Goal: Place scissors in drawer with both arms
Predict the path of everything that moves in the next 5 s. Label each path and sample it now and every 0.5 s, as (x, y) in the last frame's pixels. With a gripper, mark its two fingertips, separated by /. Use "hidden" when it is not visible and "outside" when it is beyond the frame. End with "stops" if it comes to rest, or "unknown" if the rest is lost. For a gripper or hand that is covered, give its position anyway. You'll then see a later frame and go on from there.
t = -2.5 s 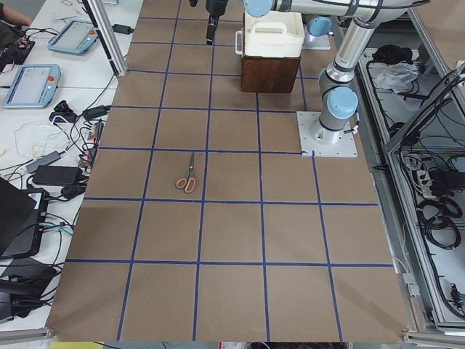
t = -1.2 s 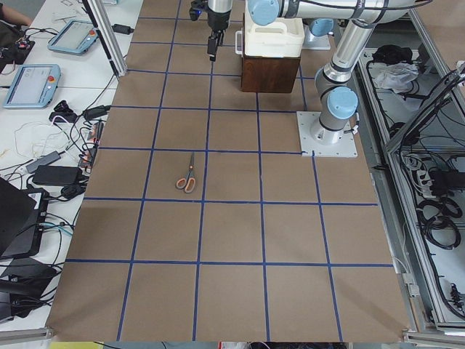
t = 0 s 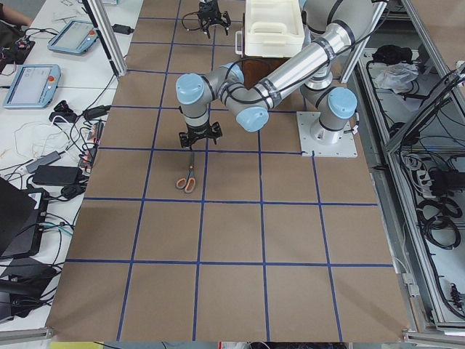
orange-handled scissors: (187, 177) (187, 177) (187, 177) (187, 177) (187, 177) (187, 177) (188, 178) (188, 178) (189, 178) (188, 173) (187, 165)
wooden drawer with white handle: (258, 47) (258, 47) (258, 47) (258, 47) (258, 47) (258, 47) (255, 47) (249, 47) (243, 47) (238, 47) (233, 47)
robot's left gripper: (193, 148)/(215, 142) (184, 169)/(206, 166) (182, 174)/(203, 175) (183, 169)/(203, 171) (182, 167)/(201, 169) (183, 171)/(202, 173) (185, 172)/(201, 174) (188, 173)/(199, 175) (189, 174)/(197, 175) (188, 172)/(194, 173) (185, 169)/(192, 170)
robot's right gripper: (227, 36)/(211, 39) (233, 39)/(216, 43) (235, 40)/(219, 46) (236, 38)/(220, 43) (239, 36)/(224, 42) (240, 38)/(225, 44) (240, 41)/(225, 46) (233, 43)/(217, 48) (224, 42)/(208, 45) (215, 44)/(199, 44) (210, 43)/(193, 42)

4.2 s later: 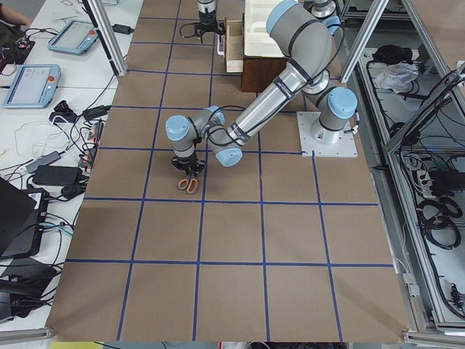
orange-handled scissors: (189, 178) (187, 171) (186, 163) (185, 155) (187, 135) (191, 113) (197, 87) (206, 64) (214, 57) (221, 50) (227, 45)
wooden drawer with white handle: (241, 47) (236, 47) (231, 47) (226, 47) stops
robot's left gripper: (189, 174)/(196, 174) (187, 171)/(193, 172) (184, 167)/(190, 168) (184, 153)/(191, 154) (186, 134)/(194, 135) (188, 108)/(196, 108) (193, 87)/(200, 86) (203, 63)/(210, 62) (216, 50)/(222, 50) (221, 48)/(227, 47) (225, 44)/(231, 43)
robot's right gripper: (221, 43)/(204, 44) (214, 43)/(197, 43) (208, 43)/(191, 41) (203, 43)/(186, 40) (200, 43)/(184, 39) (198, 25)/(180, 21) outside outside outside stops

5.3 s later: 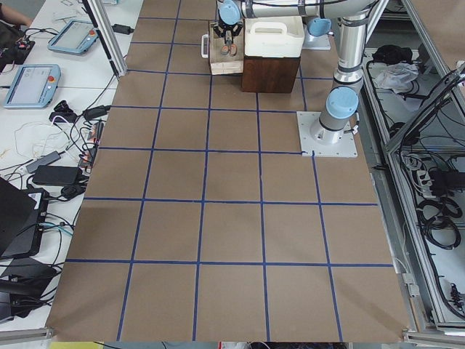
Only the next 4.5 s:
robot's left gripper: (226, 43)/(232, 43) (225, 47)/(231, 46) (226, 50)/(231, 50) (221, 48)/(233, 47) (212, 37)/(230, 36) (204, 43)/(221, 36) (210, 47)/(219, 34) (224, 47)/(227, 34) (224, 55)/(223, 41) (217, 60)/(216, 45)

